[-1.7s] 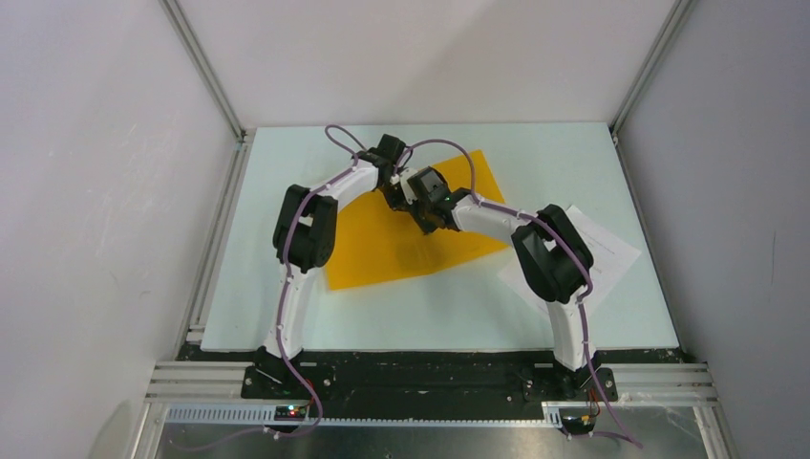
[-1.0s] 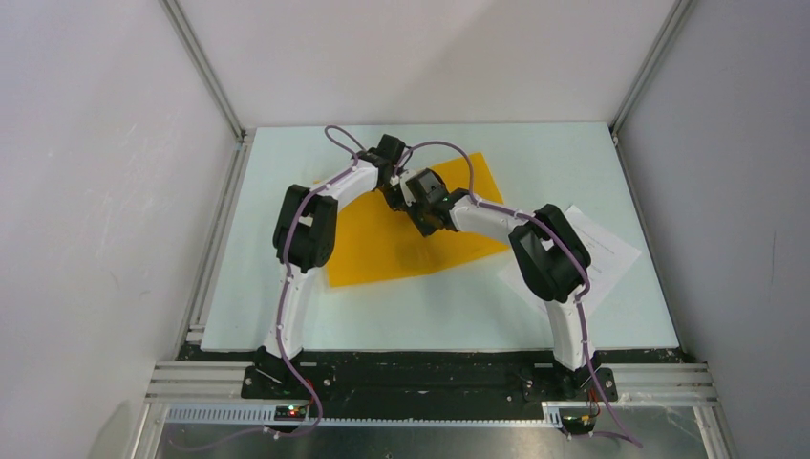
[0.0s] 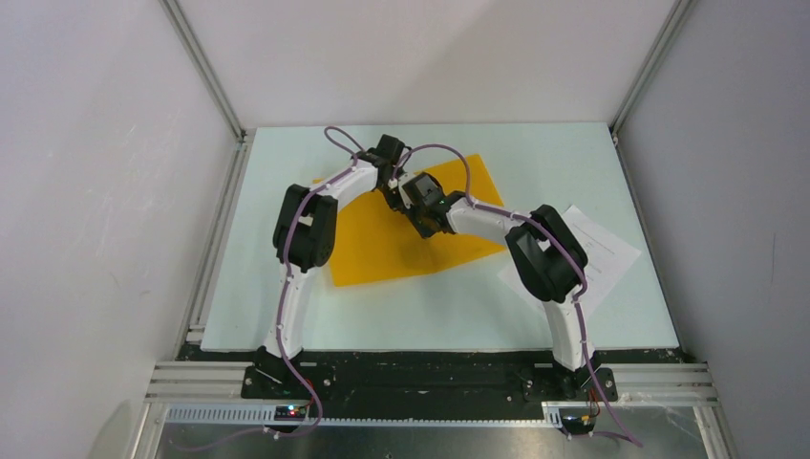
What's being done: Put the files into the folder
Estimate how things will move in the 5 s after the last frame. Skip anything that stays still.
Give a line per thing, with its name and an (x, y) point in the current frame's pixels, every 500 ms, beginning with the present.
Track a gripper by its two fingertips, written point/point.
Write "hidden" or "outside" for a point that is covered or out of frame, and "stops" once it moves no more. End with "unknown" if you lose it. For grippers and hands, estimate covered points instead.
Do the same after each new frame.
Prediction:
robot's right gripper: (424, 231)/(425, 230) (428, 230)/(428, 229) (431, 233)/(431, 233) (456, 148)/(458, 148) (434, 225)/(434, 224) (422, 229)/(422, 229) (424, 228)/(424, 228) (432, 233)/(432, 233) (431, 230)/(431, 230) stops

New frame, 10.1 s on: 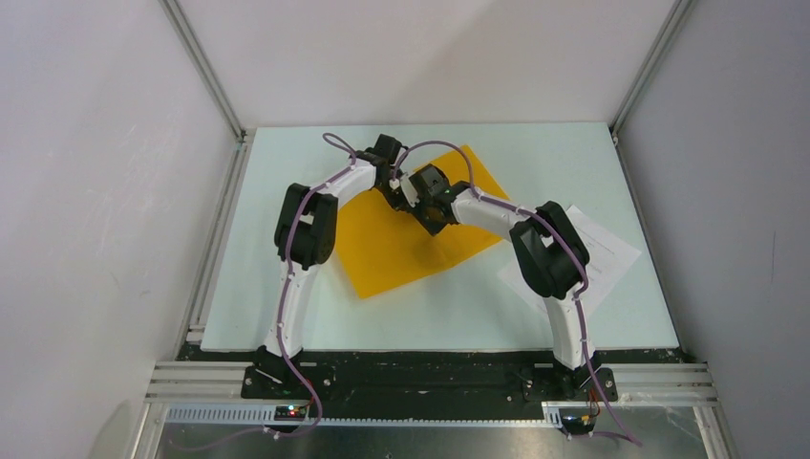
robot's left gripper: (420, 211)/(420, 211) (420, 211)/(420, 211) (420, 211)/(420, 211) (420, 211)/(420, 211) (420, 211)/(420, 211) (420, 211)/(420, 211) (420, 211)/(420, 211) (421, 211)/(421, 211) (422, 210)/(422, 210) (423, 208)/(423, 208) (419, 189)/(436, 182)
robot's right gripper: (431, 229)/(431, 229) (433, 233)/(433, 233) (430, 226)/(430, 226) (433, 224)/(434, 224) (432, 226)/(432, 226) (433, 227)/(433, 227) (435, 228)/(435, 228) (439, 227)/(439, 227) (442, 224)/(442, 224) (450, 201)/(450, 200) (470, 153)/(479, 145)

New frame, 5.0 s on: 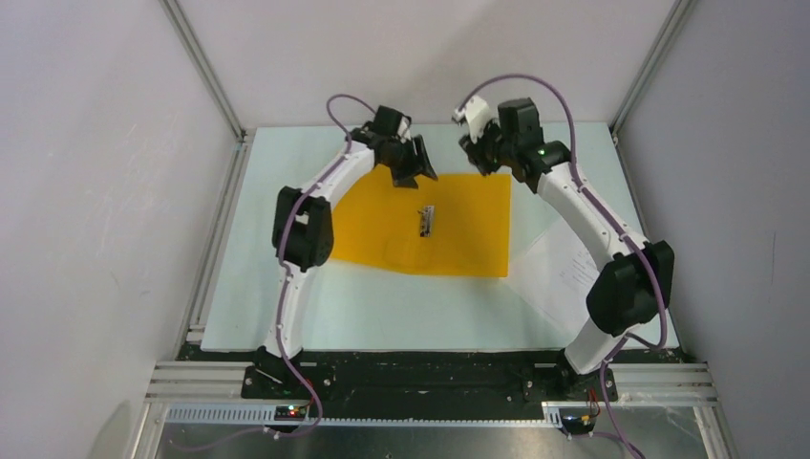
robot's left gripper: (418, 185)/(435, 178) (372, 178)/(390, 176) (355, 222)/(355, 222) (358, 227)/(358, 227) (358, 201)/(373, 201) (420, 150)/(440, 160) (513, 209)/(532, 219) (518, 228)/(538, 231) (520, 239)/(540, 241) (519, 250)/(535, 249) (520, 250)/(532, 250)
robot's right gripper: (470, 161)/(478, 152) (428, 220)/(431, 210) (414, 208)/(418, 200) (416, 173)/(422, 165) (466, 157)/(493, 144) (580, 238)/(614, 254) (596, 271)/(627, 295) (595, 268)/(623, 293) (594, 262)/(619, 284) (589, 253)/(607, 274) (584, 250)/(597, 266)

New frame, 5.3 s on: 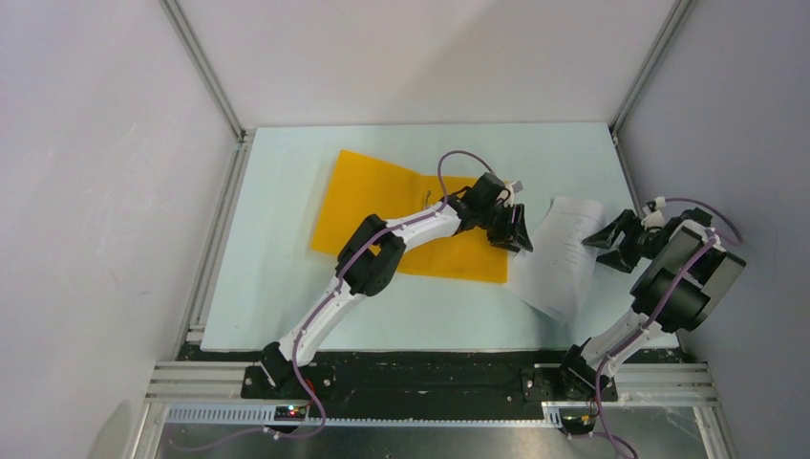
white printed sheet: (559, 257) (559, 252) (556, 249) (551, 240) (556, 234) (567, 225) (572, 213) (508, 188) (485, 211) (471, 217) (469, 211)
robot's left gripper: (520, 250)/(532, 250) (519, 250)/(532, 250) (519, 251)/(531, 250) (519, 251)/(531, 250) (518, 249)/(530, 249) (518, 249)/(531, 249) (512, 215)/(525, 216) (407, 114)/(422, 113) (369, 162)/(387, 161) (355, 174)/(375, 174) (354, 184)/(374, 183)
robot's right gripper: (585, 241)/(597, 257) (590, 231)/(599, 248) (583, 238)/(590, 254) (570, 224)/(571, 243) (562, 218)/(557, 234) (557, 230)/(557, 233) (569, 205)/(569, 205) (504, 189)/(504, 189) (485, 202)/(486, 203) (471, 214)/(472, 214) (474, 209)/(474, 209)

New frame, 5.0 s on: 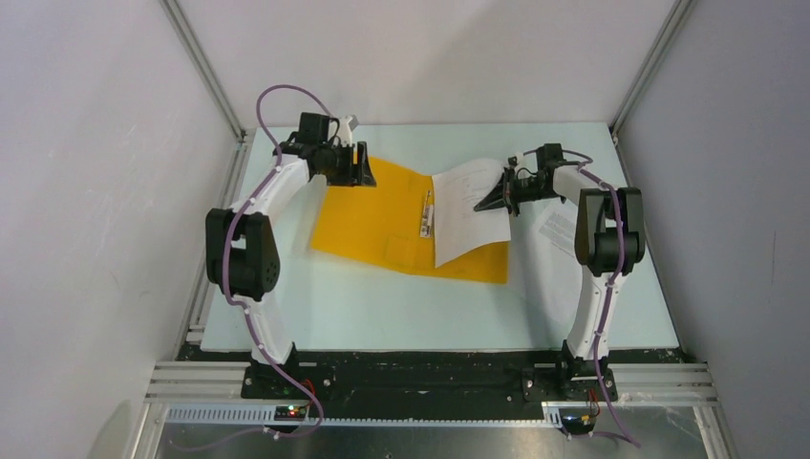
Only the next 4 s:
white printed sheet: (470, 210) (465, 213) (463, 217) (461, 220) (463, 224) stops
robot's left gripper: (354, 184)/(374, 183) (354, 188)/(373, 188) (353, 189)/(373, 189) (355, 190)/(374, 189) (355, 190)/(374, 189) (356, 191)/(375, 190) (356, 192)/(377, 190) (430, 156)/(454, 158) (522, 206)/(543, 210)
robot's right gripper: (474, 209)/(474, 209) (467, 209)/(467, 209) (467, 217)/(468, 217) (468, 225)/(469, 226) (472, 230)/(474, 232) (474, 228)/(476, 231) (473, 217)/(497, 236) (546, 215)/(572, 238) (593, 236)/(621, 259)

